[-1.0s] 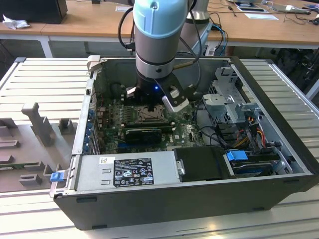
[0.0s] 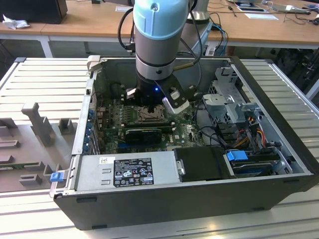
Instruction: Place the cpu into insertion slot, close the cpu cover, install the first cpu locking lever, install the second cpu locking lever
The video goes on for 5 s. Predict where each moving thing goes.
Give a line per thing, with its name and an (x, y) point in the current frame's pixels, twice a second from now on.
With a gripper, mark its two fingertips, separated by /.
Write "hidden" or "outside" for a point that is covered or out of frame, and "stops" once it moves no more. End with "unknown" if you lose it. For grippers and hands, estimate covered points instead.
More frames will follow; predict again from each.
gripper: (151, 110)/(151, 110) (151, 111)/(151, 111) (151, 112)/(151, 112) (151, 114)/(150, 114) (143, 117)/(142, 117) (139, 122)/(139, 122) stops

